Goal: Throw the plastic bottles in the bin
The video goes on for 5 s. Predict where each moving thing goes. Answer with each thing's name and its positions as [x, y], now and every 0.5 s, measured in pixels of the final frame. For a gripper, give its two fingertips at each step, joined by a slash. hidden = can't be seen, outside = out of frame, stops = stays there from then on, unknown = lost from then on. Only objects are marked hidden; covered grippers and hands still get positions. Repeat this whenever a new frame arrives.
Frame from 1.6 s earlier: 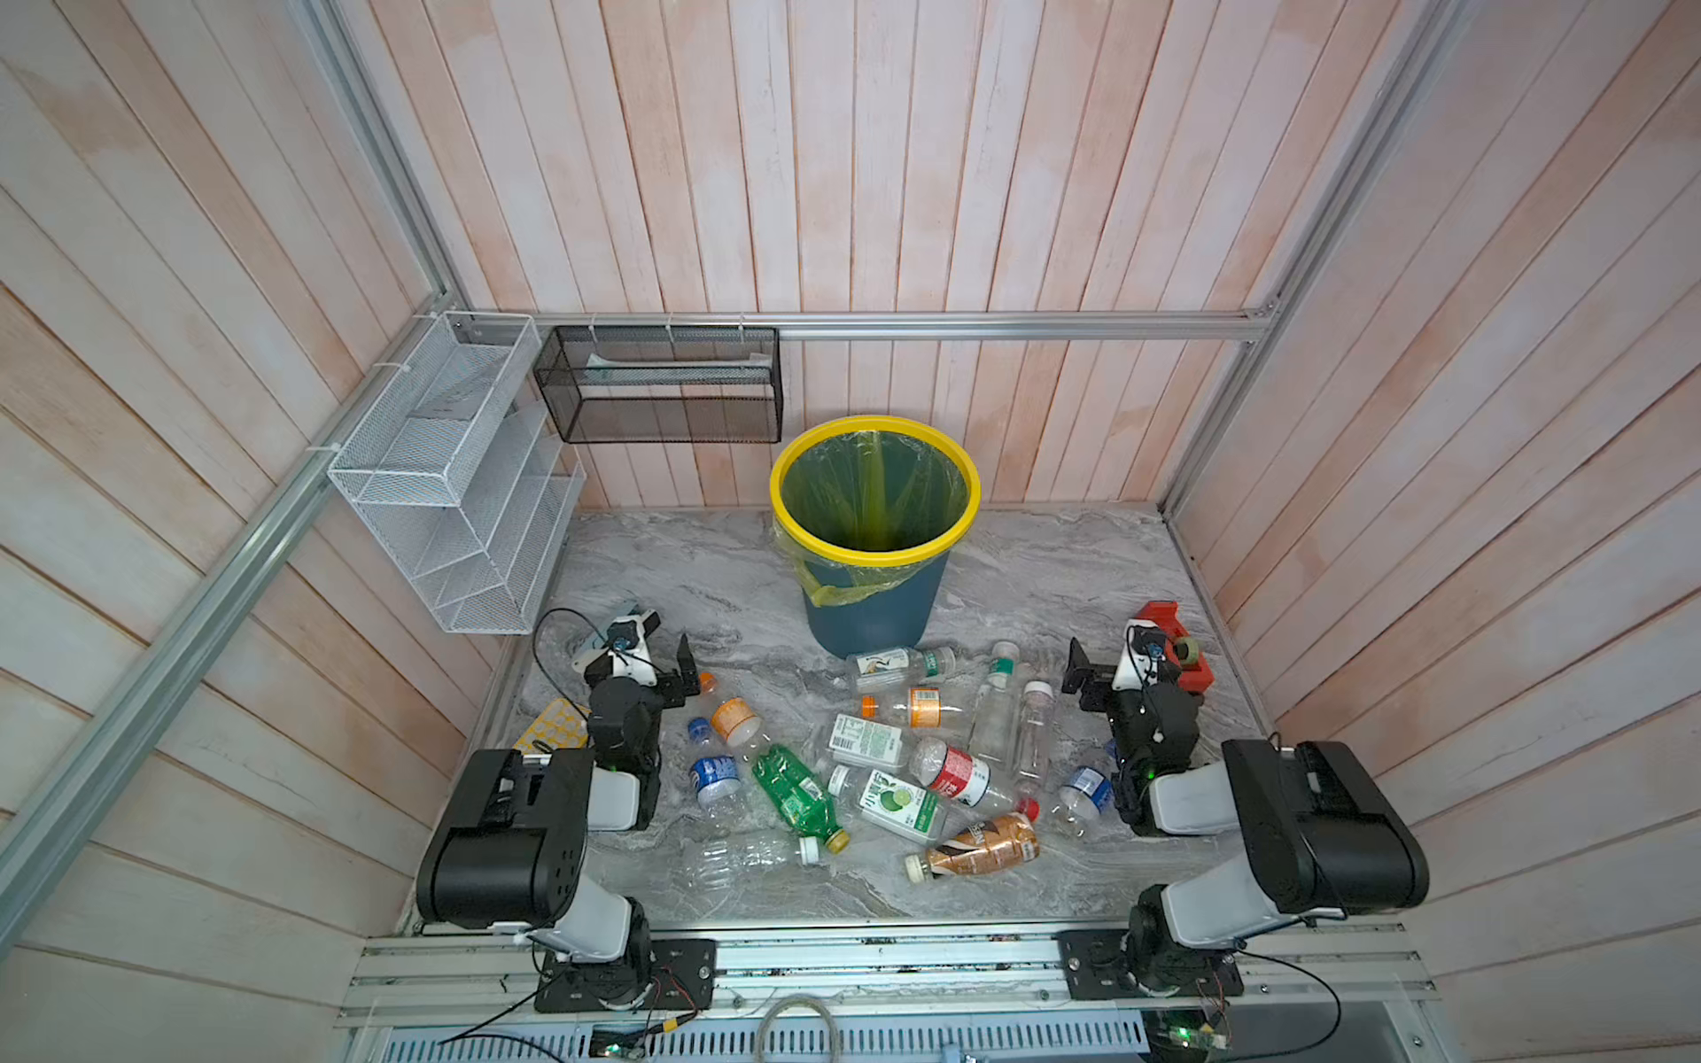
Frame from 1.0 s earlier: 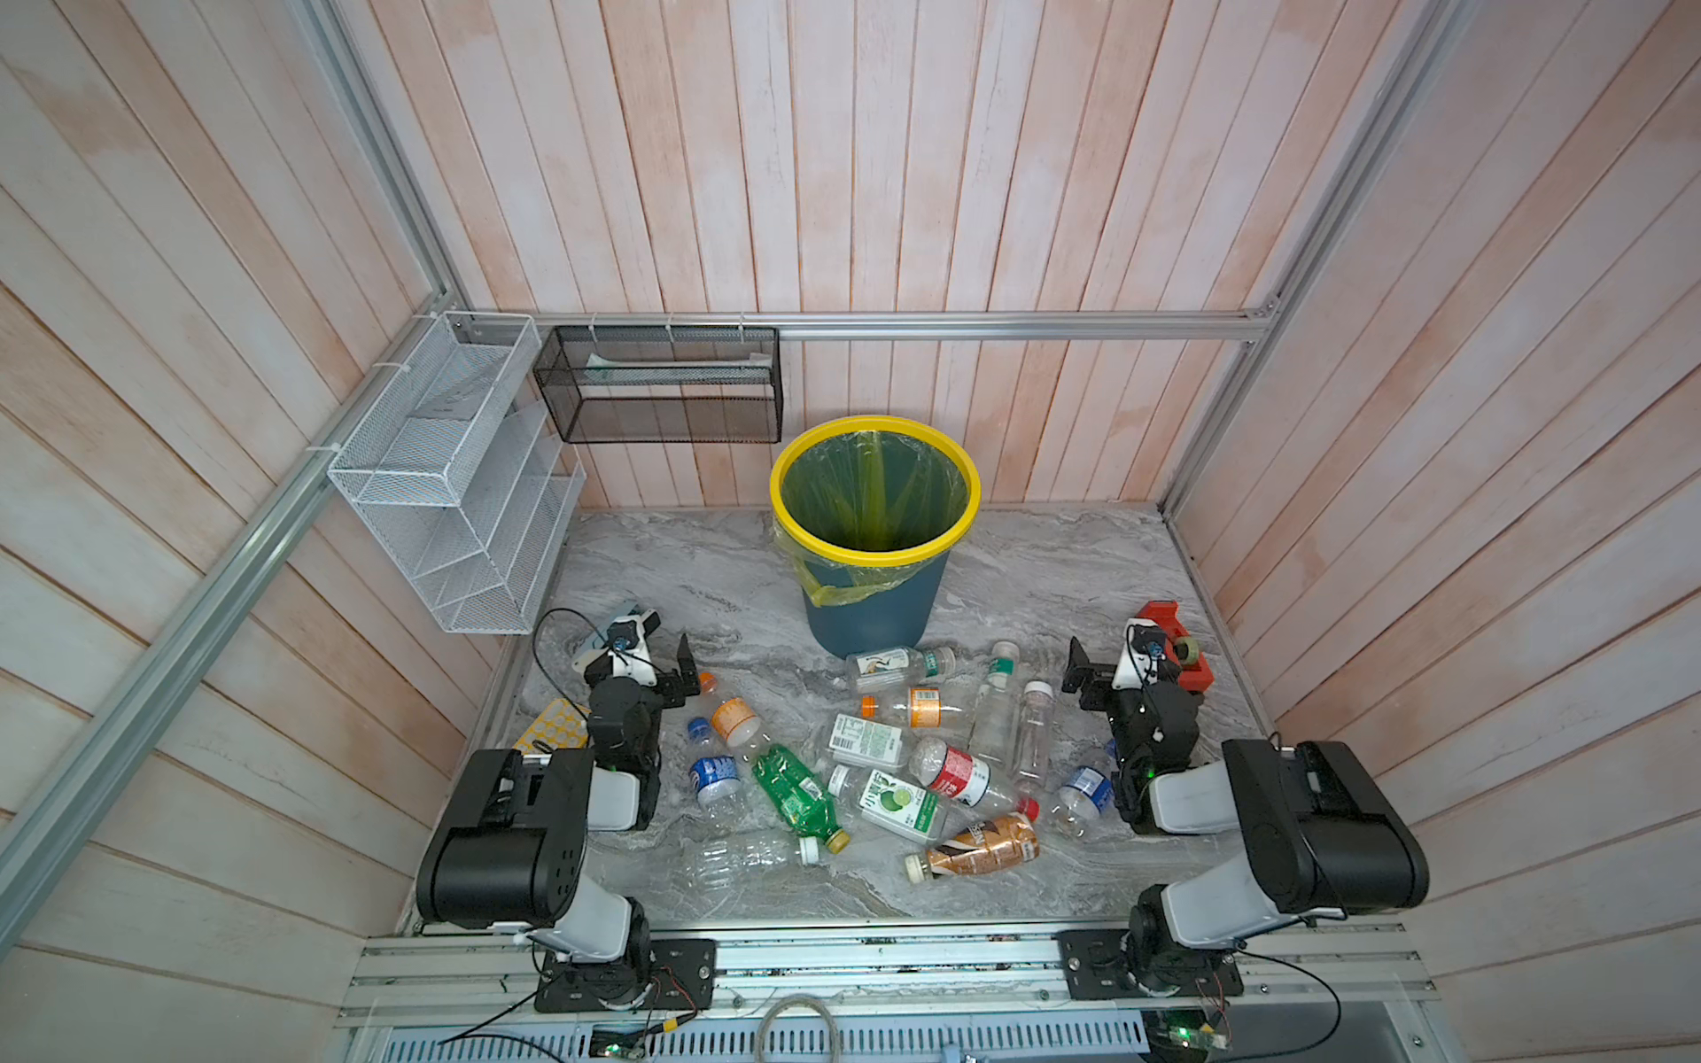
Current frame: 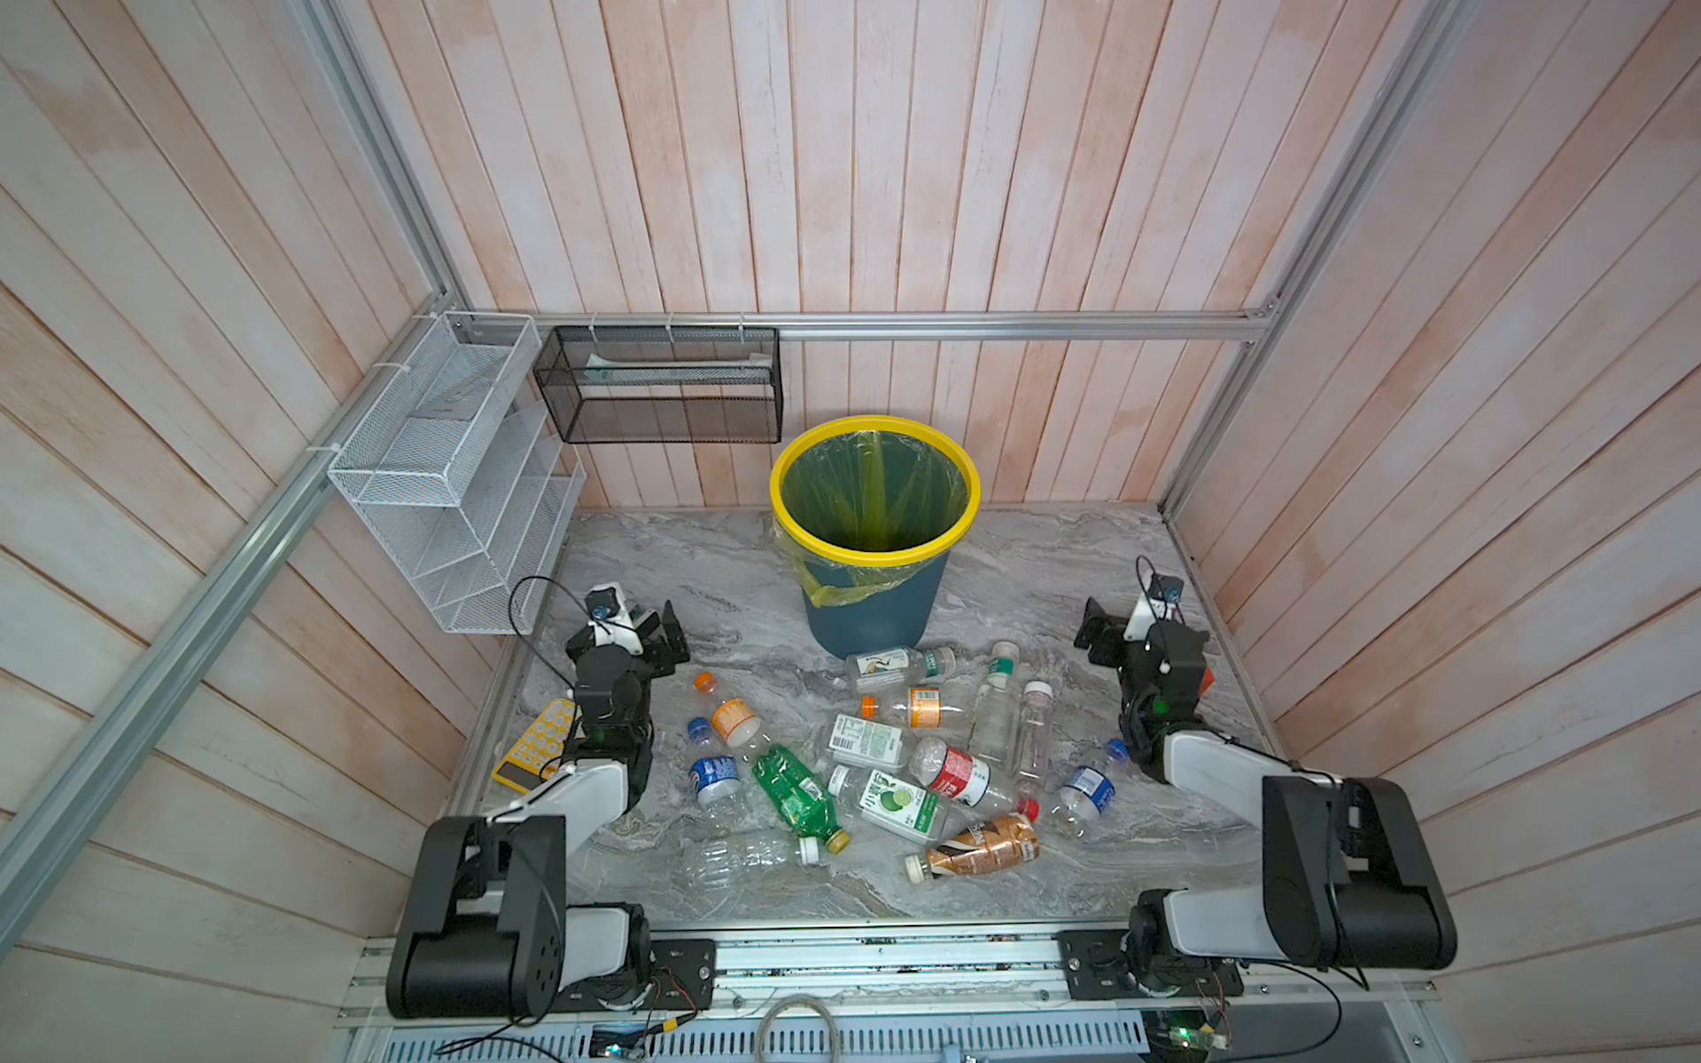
blue-label water bottle: [1084, 792] [1084, 792] [1084, 792] [1084, 792] [1125, 702] [1156, 537] hidden hidden hidden hidden hidden
left gripper: [617, 598]/[667, 601] [647, 604]/[699, 606] [677, 610]/[731, 611] [707, 617]/[763, 617] [692, 621]/[748, 618] [678, 638]/[734, 636] [672, 652]/[728, 649] [676, 661]/[731, 657] [691, 677]/[742, 668] [707, 702]/[755, 683] [715, 712]/[760, 694]
right gripper: [1090, 598]/[1137, 601] [1083, 660]/[1129, 667] [1077, 722]/[1120, 733] [1071, 784]/[1111, 800] [1095, 700]/[1141, 714] [1051, 512]/[1091, 537] [919, 446]/[937, 480] [1008, 478]/[1038, 501] [1032, 596]/[1063, 608] [1058, 643]/[1090, 654] [1060, 646]/[1092, 656]

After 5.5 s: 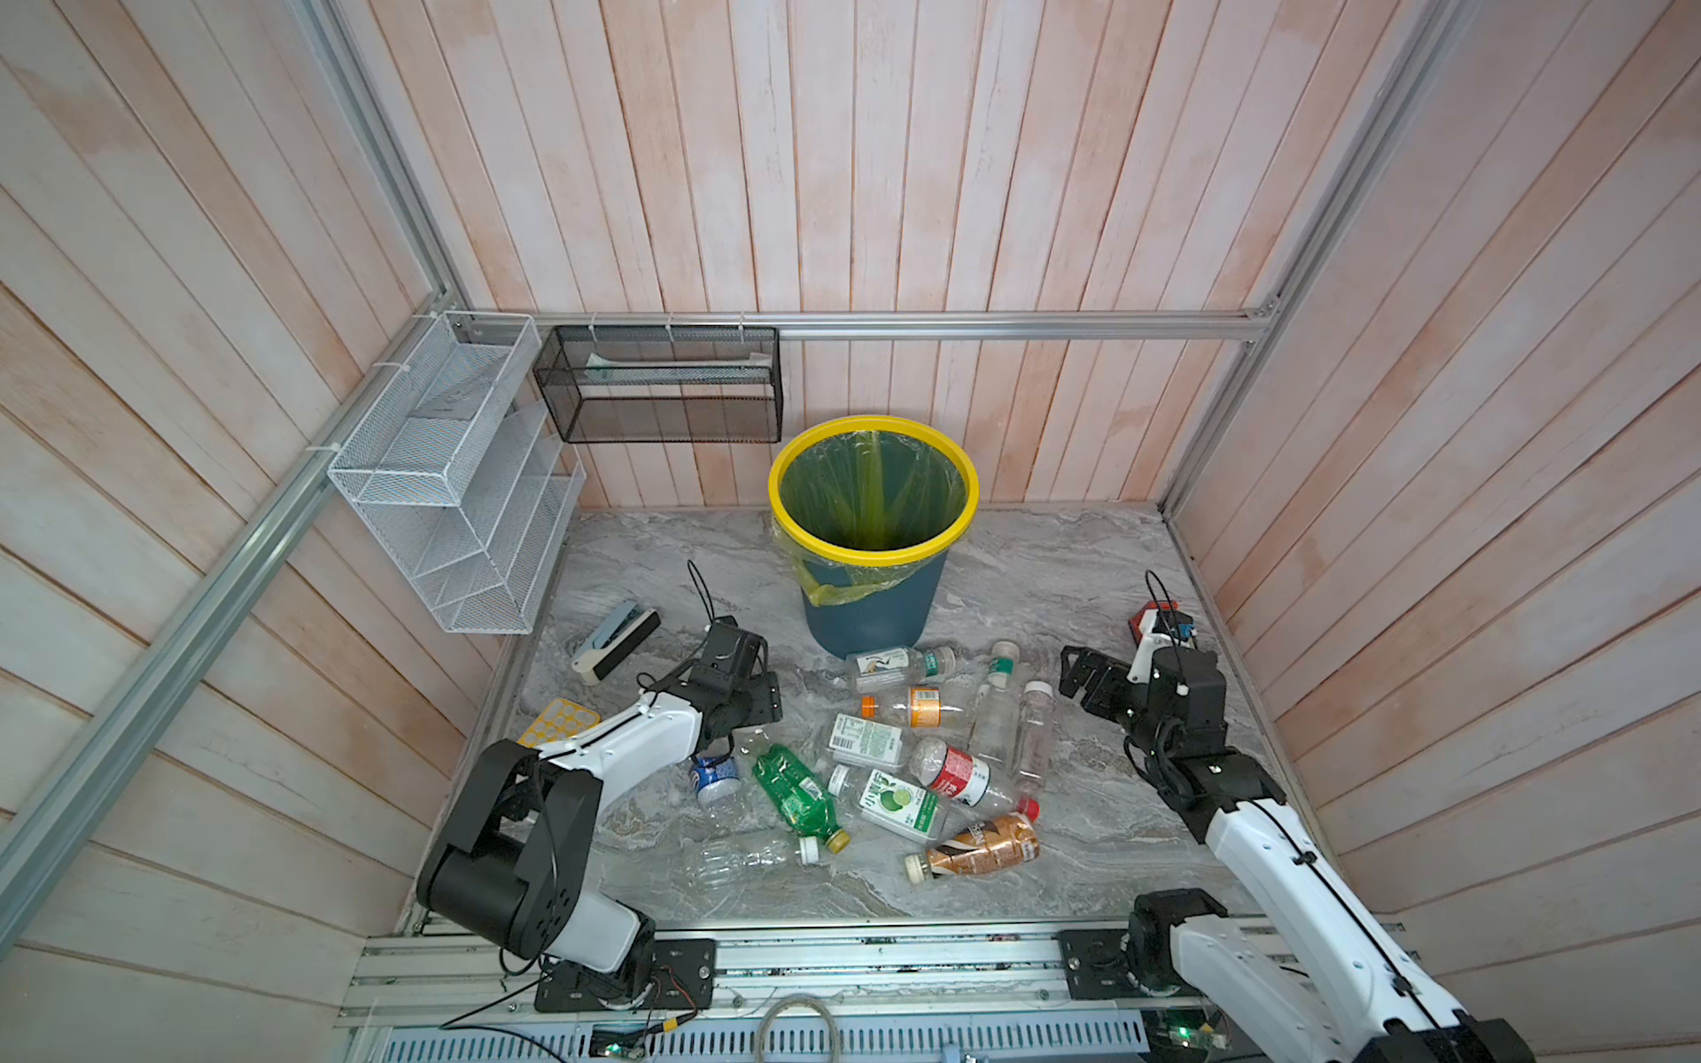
orange-cap bottle: [734, 718] [731, 706] [678, 589] [806, 516] hidden hidden hidden hidden hidden hidden hidden
square white-cap bottle: [1031, 733] [1031, 733] [1031, 733] [1031, 733] [1031, 733] [1031, 733] [1031, 733] [1031, 733] [1047, 710] [1056, 569] [875, 495]
left gripper: [723, 710]/[771, 688] [719, 701]/[764, 684] [664, 605]/[712, 585] [776, 506]/[806, 515] [841, 503]/[860, 515] [820, 539]/[840, 530] [814, 592]/[840, 586] [778, 606]/[816, 603] [723, 617]/[773, 611] [678, 653]/[729, 645] [680, 672]/[730, 664]
right gripper: [1063, 648]/[1095, 659] [1070, 646]/[1102, 659] [1084, 654]/[1116, 668] [1073, 665]/[1105, 679] [1064, 678]/[1093, 690] [1055, 693]/[1081, 704] [1025, 716]/[1049, 729] [1025, 733]/[1054, 735] [1037, 715]/[1071, 718] [1055, 565]/[1094, 585] [928, 444]/[956, 477]

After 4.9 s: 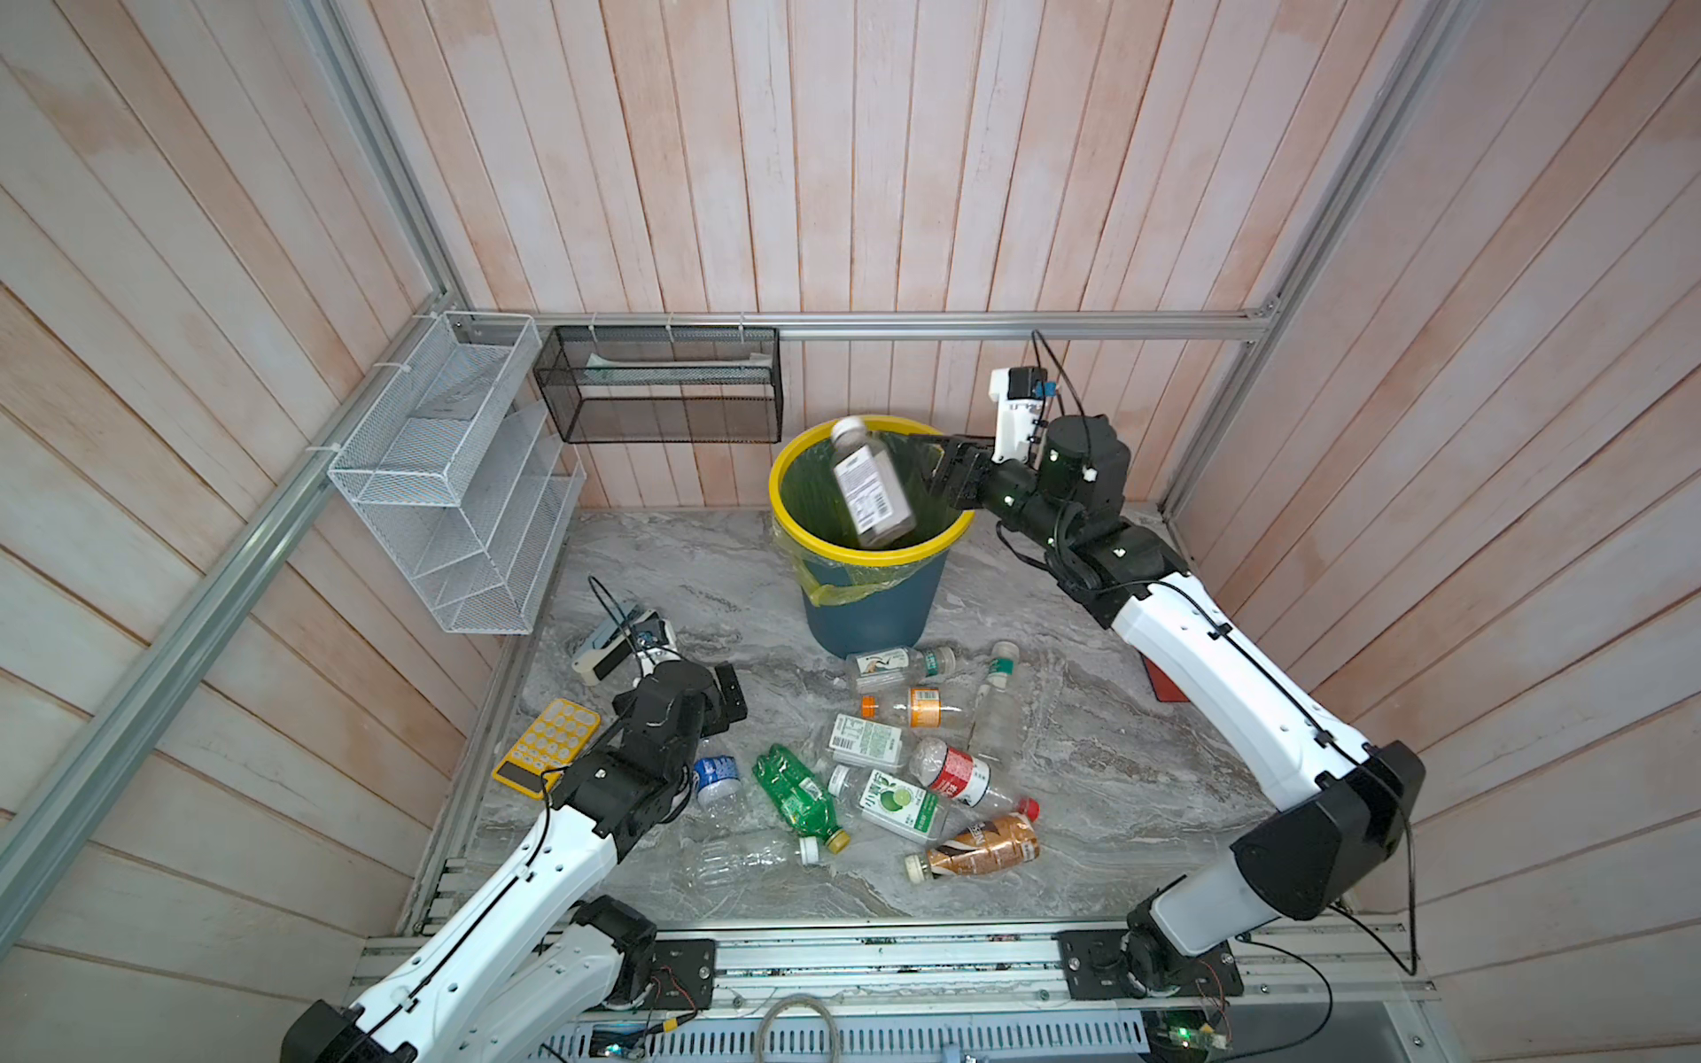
square white-cap bottle: [869, 484] [898, 539] stops
blue-label water bottle: [712, 773] [712, 773] [712, 773] [712, 773] [712, 773] hidden [691, 591] [832, 444] hidden hidden hidden
left gripper: [680, 670]/[731, 662] [680, 680]/[728, 672] [694, 723]/[739, 715] [703, 768]/[751, 753] [705, 778]/[755, 765] [688, 751]/[734, 738] [679, 622]/[725, 602] [809, 479]/[846, 465] [803, 521]/[821, 502] [776, 592]/[797, 584] [856, 699]/[888, 691]
right gripper: [914, 444]/[941, 478] [983, 444]/[1018, 473] [1013, 563]/[1045, 579] [1033, 632]/[1059, 648] [1040, 642]/[1067, 657] [1048, 648]/[1077, 664] [1072, 659]/[1101, 674] [1065, 667]/[1093, 683] [1058, 670]/[1084, 683] [1037, 686]/[1060, 702] [1042, 699]/[1066, 710]

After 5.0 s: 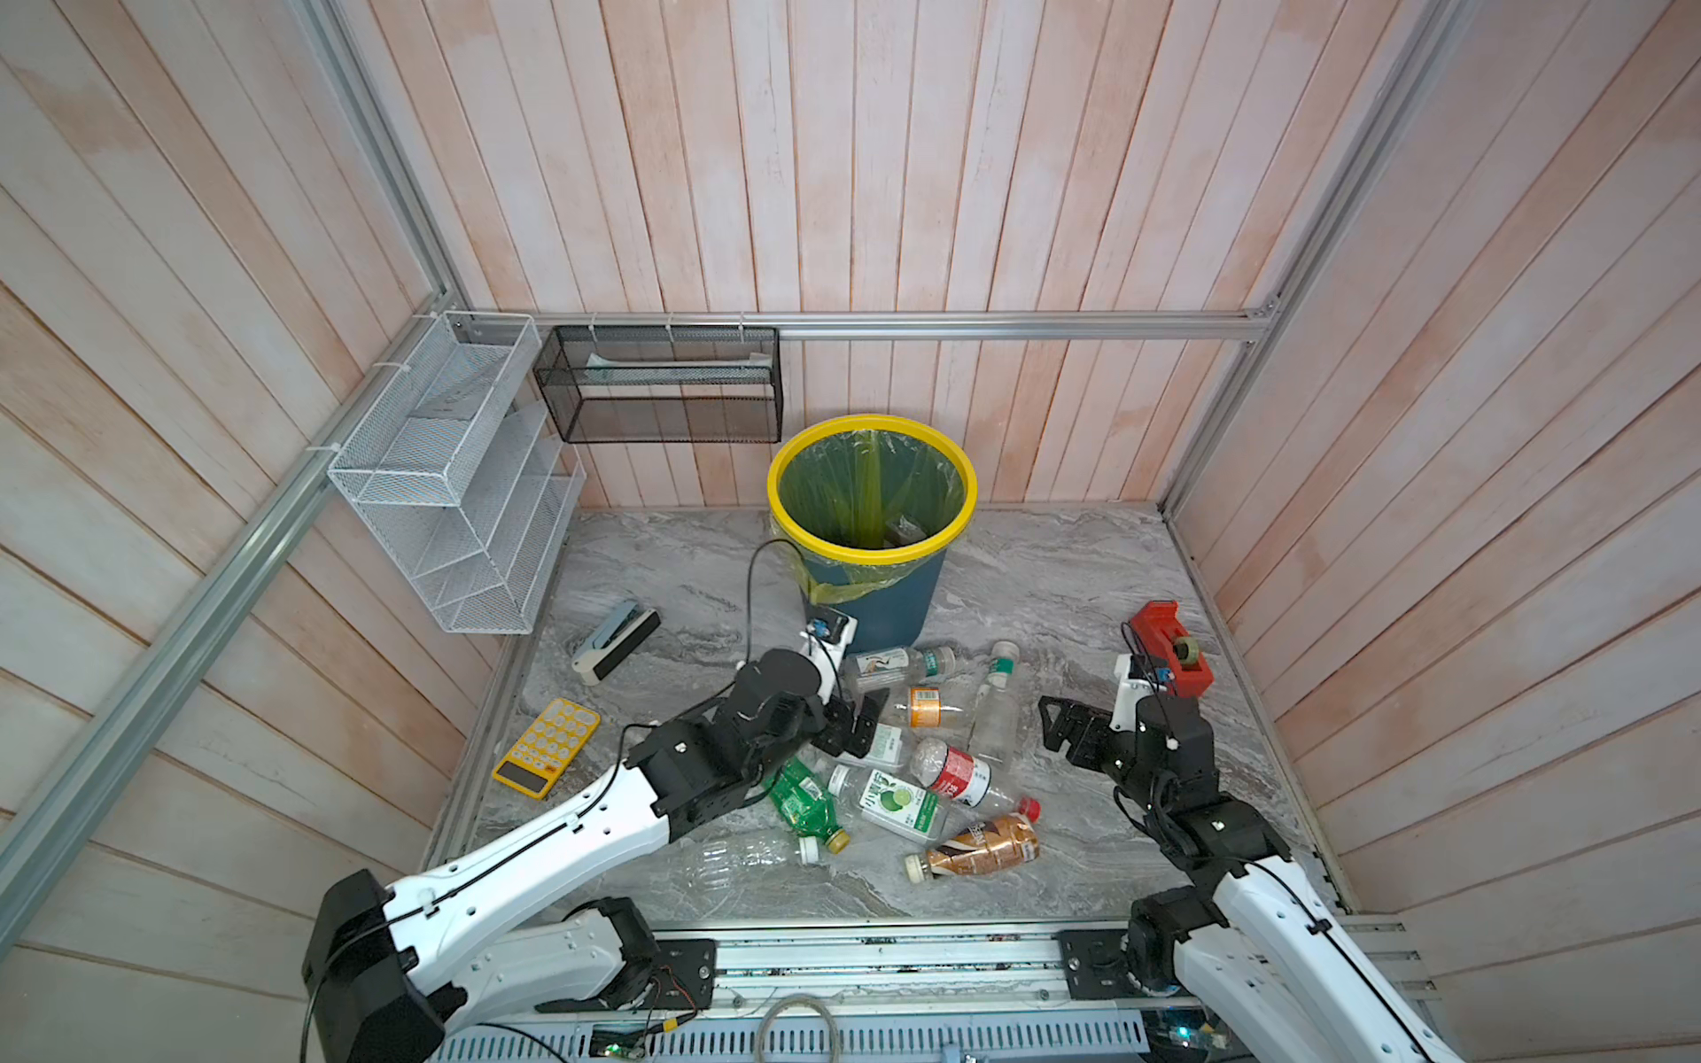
brown coffee bottle: [978, 850] [978, 850] hidden hidden [960, 795] [896, 651] [872, 417] hidden [840, 539] stops
left gripper: [856, 699]/[888, 691] [1005, 829]/[1031, 803] [1001, 852]/[1016, 819] [1000, 867]/[1007, 830] [963, 811]/[980, 791] [866, 664]/[912, 683] [856, 438]/[901, 428] [843, 502]/[880, 481] [787, 591]/[821, 570] [752, 667]/[781, 654] [712, 667]/[741, 654]
right gripper: [1042, 699]/[1066, 710] [1047, 694]/[1074, 707] [1051, 697]/[1077, 710] [1053, 699]/[1080, 712] [1054, 697]/[1080, 710] [1050, 691]/[1076, 704] [1037, 694]/[1060, 710] [1042, 688]/[1066, 704] [1021, 698]/[1043, 718] [1005, 710]/[1026, 728] [933, 720]/[957, 749]

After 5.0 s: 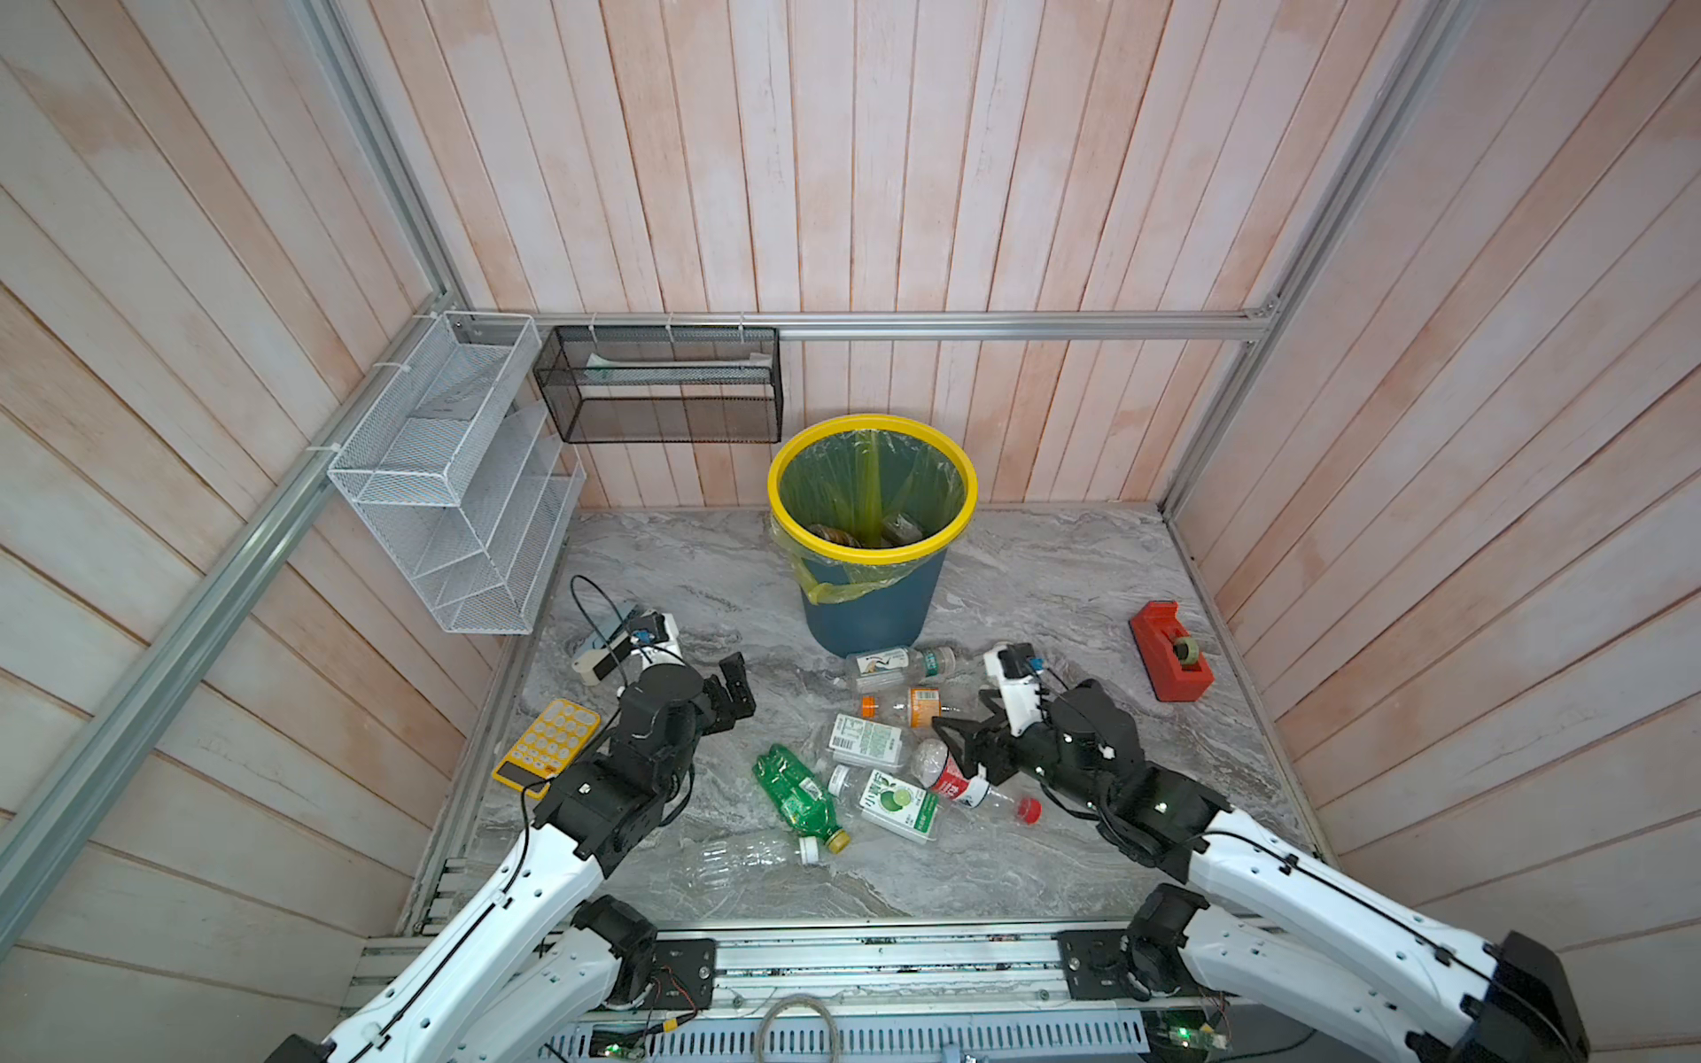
clear unlabelled bottle: [747, 858] [747, 858] [747, 858] [747, 858] [749, 850] [938, 617] [898, 428] [874, 537] stops
left gripper: [712, 667]/[741, 654] [675, 659]/[699, 648] [672, 662]/[699, 654] [672, 662]/[699, 654] [672, 662]/[699, 651] [691, 670]/[720, 662] [731, 688]/[755, 683] [755, 720]/[781, 710] [781, 787]/[811, 763] [781, 808]/[819, 784] [766, 801]/[805, 780]
right gripper: [933, 720]/[957, 749] [773, 787]/[757, 832] [755, 819]/[739, 872] [753, 834]/[743, 877] [757, 826]/[749, 861] [909, 646]/[973, 619] [888, 473]/[925, 452] [949, 473]/[970, 505] [1037, 611]/[1063, 632] [1045, 646]/[1071, 664] [1051, 657]/[1078, 675]

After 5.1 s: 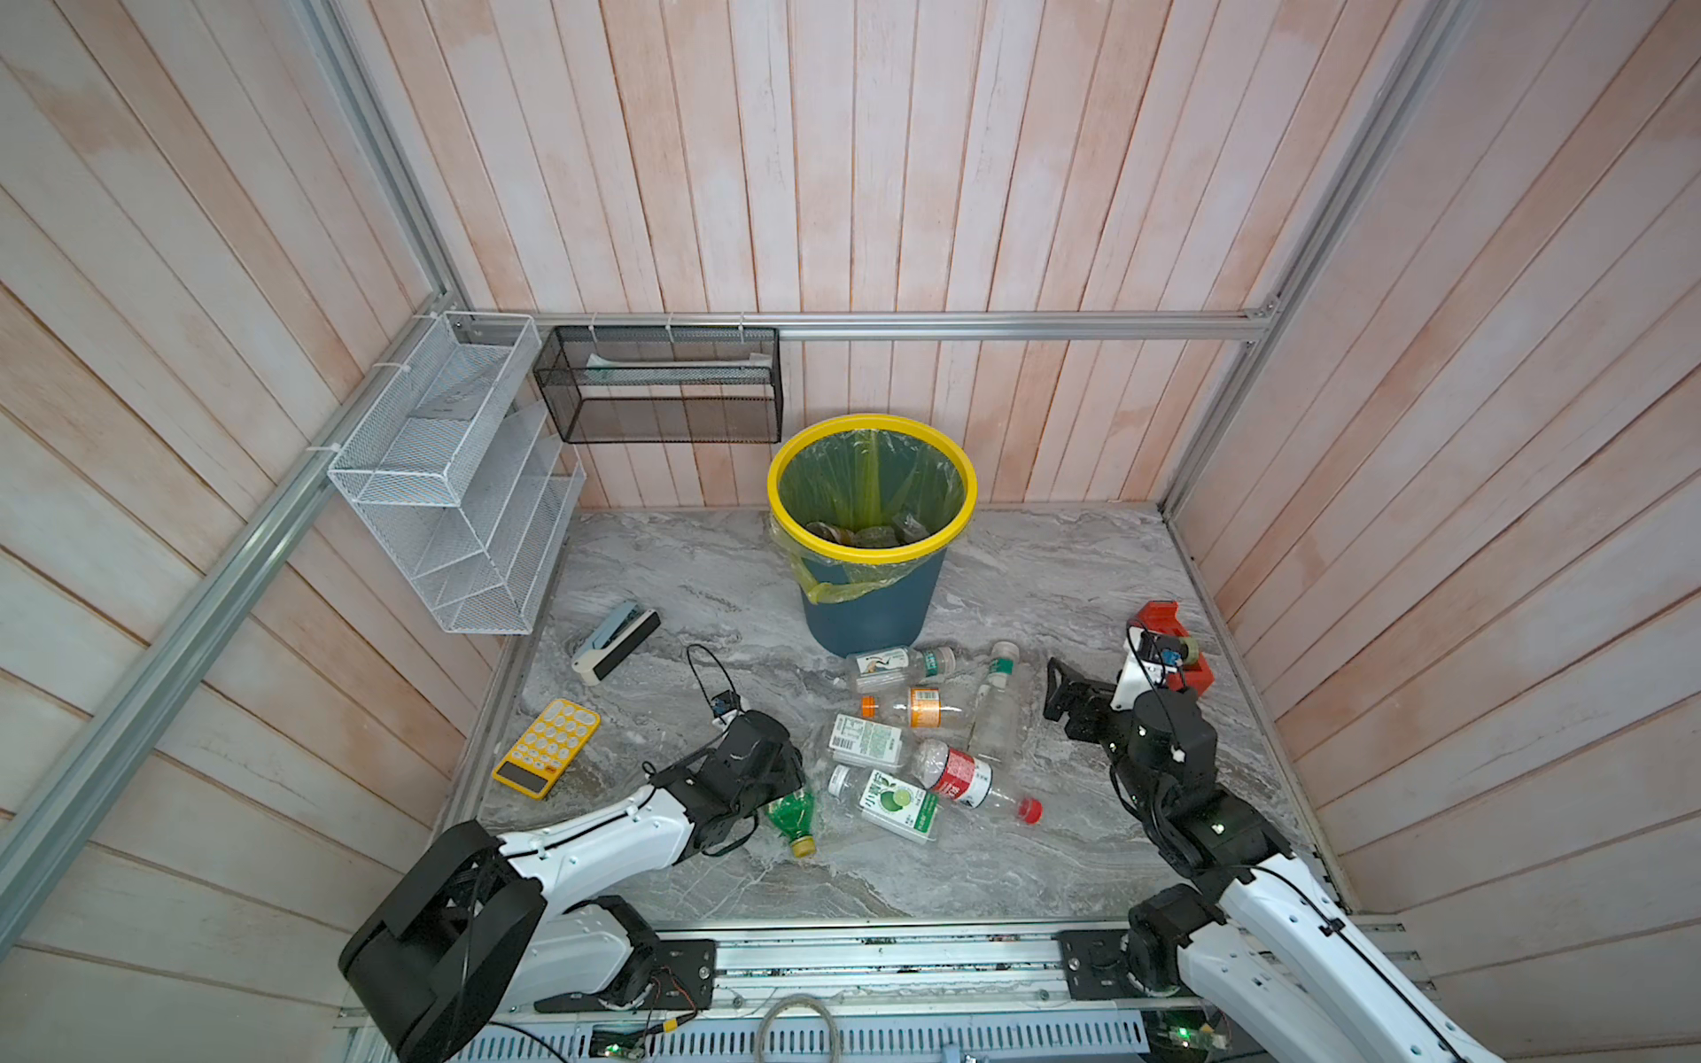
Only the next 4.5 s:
green soda bottle: [784, 795] [760, 727] [795, 533] [893, 496] [886, 526] stops
left gripper: [763, 800]/[803, 779] [735, 727]/[775, 704] [770, 537]/[806, 513] [864, 520]/[890, 508] [831, 585]/[855, 576] [791, 642]/[813, 636] [752, 665]/[776, 660] [743, 672]/[768, 667] stops
right gripper: [1053, 659]/[1079, 678] [1061, 668]/[1090, 687] [1050, 681]/[1078, 703] [1033, 692]/[1059, 714] [1012, 707]/[1036, 726] [961, 748]/[986, 767] [903, 794]/[931, 812] [878, 819]/[910, 831] [877, 822]/[908, 816] [865, 832]/[894, 805]

